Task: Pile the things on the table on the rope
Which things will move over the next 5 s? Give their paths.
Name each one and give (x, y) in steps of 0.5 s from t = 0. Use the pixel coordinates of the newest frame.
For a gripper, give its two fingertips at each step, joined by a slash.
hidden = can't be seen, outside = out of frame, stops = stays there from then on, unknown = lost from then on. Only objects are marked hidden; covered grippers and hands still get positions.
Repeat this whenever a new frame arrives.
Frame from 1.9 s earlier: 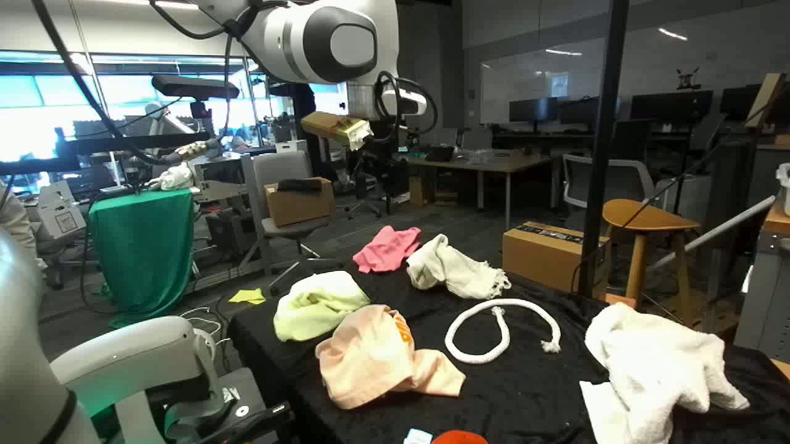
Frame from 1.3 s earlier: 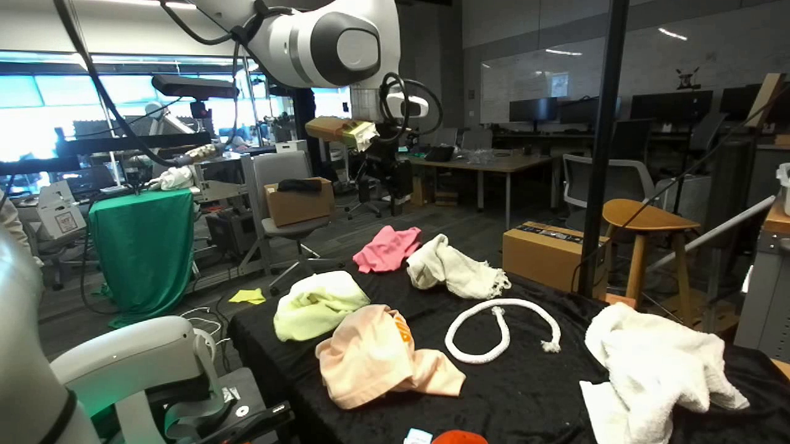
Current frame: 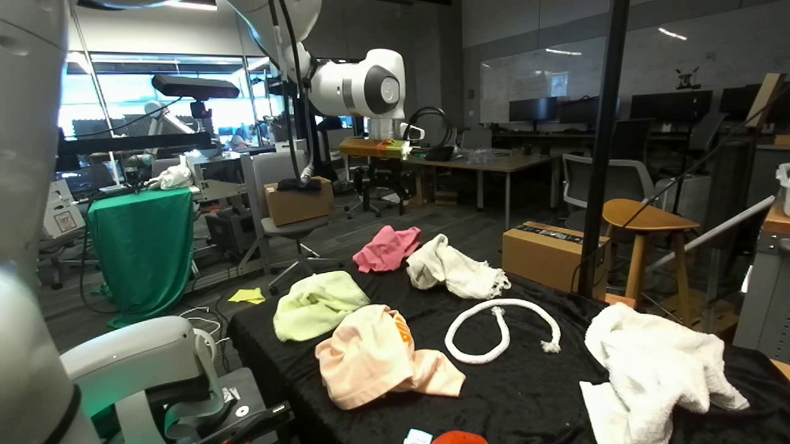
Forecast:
gripper: (402, 214)/(369, 210) (394, 215)/(361, 212) (387, 219)/(356, 218) (385, 220)/(355, 219) (389, 227)/(361, 226) (393, 233)/(366, 230) (398, 239)/(372, 236) (403, 241)/(378, 238) (401, 245)/(385, 242) (390, 247)/(386, 247) (388, 232)/(382, 231)

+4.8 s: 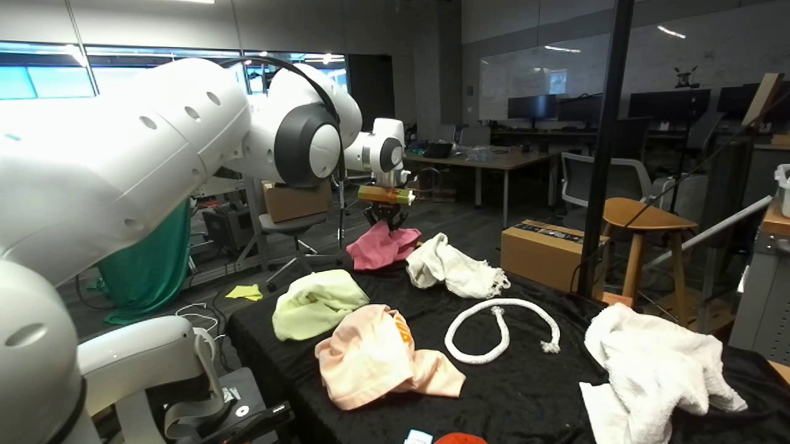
pink cloth: (383, 245) (384, 228) (404, 218) (426, 210) (444, 239) (458, 259) (470, 313) (472, 321) stops
gripper: (388, 240)/(383, 239) (393, 218)/(387, 217) (415, 198)/(409, 198) (440, 198)/(434, 197) (460, 227)/(453, 225) (473, 247)/(466, 245) (491, 252)/(465, 242) (508, 263)/(475, 245) (583, 295)/(537, 270) (642, 354)/(582, 317) (669, 399)/(603, 353)

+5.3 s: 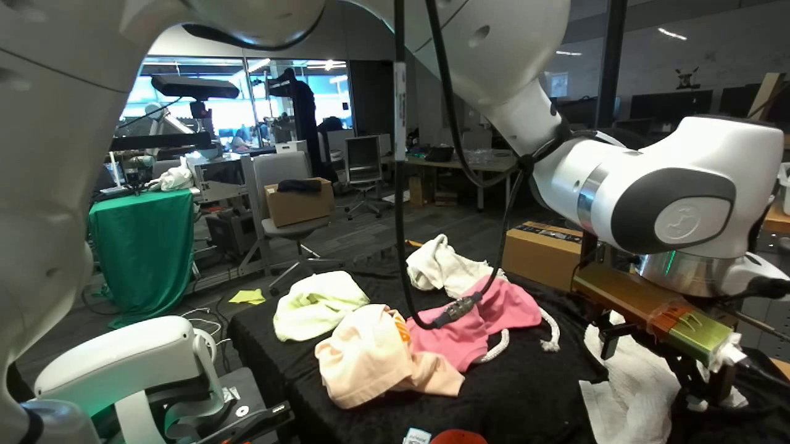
white towel: (655, 369) (655, 370) (655, 371) (654, 371) (654, 371) (651, 370) (645, 368) (628, 351) (573, 315) (511, 279) (468, 274)
gripper: (677, 409)/(610, 361) (655, 391)/(595, 347) (638, 375)/(582, 335) (646, 391)/(590, 349) (650, 388)/(602, 351) (627, 381)/(611, 368) (607, 369)/(601, 365) (584, 324)/(578, 321) (543, 266)/(537, 264) (484, 214)/(480, 213) (450, 212)/(445, 212)

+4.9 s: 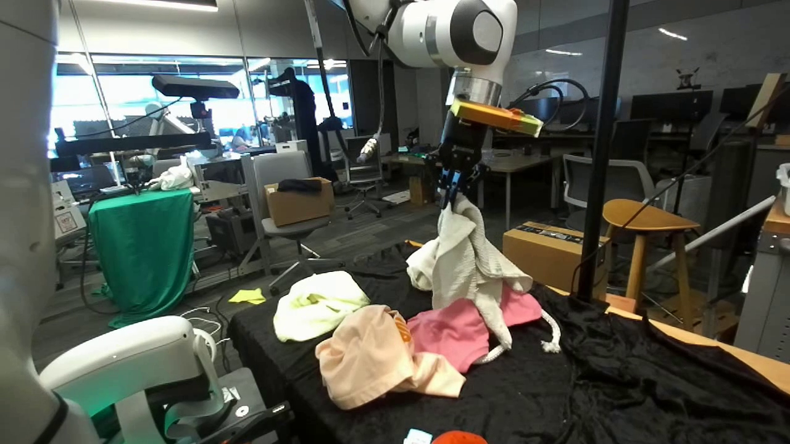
white towel: (469, 270) (460, 300) stops
cream frayed cloth: (454, 269) (454, 269) (454, 269) (454, 269) (454, 269) (454, 269) (454, 269) (454, 269) (454, 269) (455, 263) (459, 241)
gripper: (450, 209)/(446, 209) (465, 235)/(447, 233) (479, 229)/(440, 227) (454, 230)/(418, 229) (439, 242)/(407, 239) (452, 251)/(421, 246) (456, 257)/(426, 252) (453, 262)/(430, 258) (445, 263)/(440, 262) (446, 251)/(442, 251) (454, 216)/(450, 215)

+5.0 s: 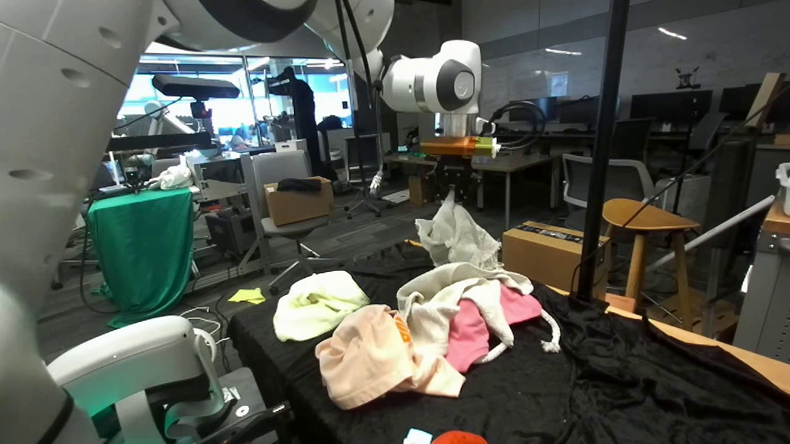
cream frayed cloth: (459, 241) (467, 228) (465, 237) (462, 248) (476, 327) stops
gripper: (454, 216)/(450, 215) (463, 193)/(458, 193) (460, 179)/(454, 178) (460, 188)/(448, 186) (480, 196)/(439, 188) (497, 226)/(445, 210) (491, 267)/(441, 240) (472, 289)/(426, 256) (449, 320)/(405, 282) (440, 360)/(406, 314) (440, 387)/(414, 337)

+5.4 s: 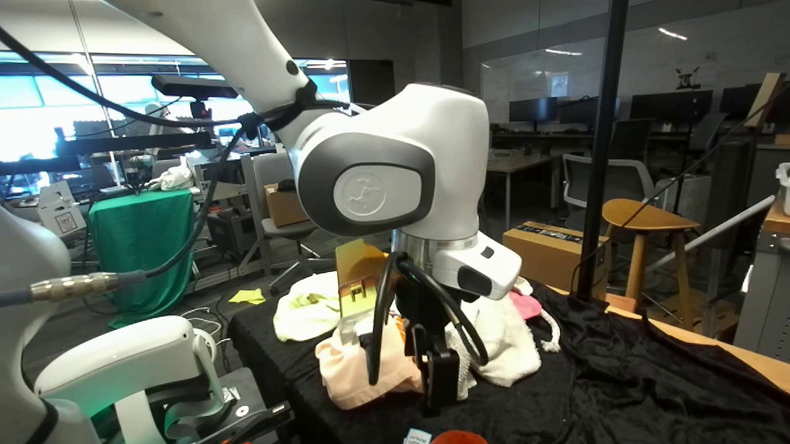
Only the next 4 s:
red plush radish with green leaves: (458, 440) (458, 440) (458, 440) (458, 440) (461, 437) (486, 413) (511, 388) (529, 357) (518, 296)
gripper: (433, 411)/(413, 357) outside/(413, 390) outside/(430, 408) outside/(437, 420) outside outside (491, 419)/(487, 411) (504, 325)/(498, 321) (493, 278)/(487, 277)

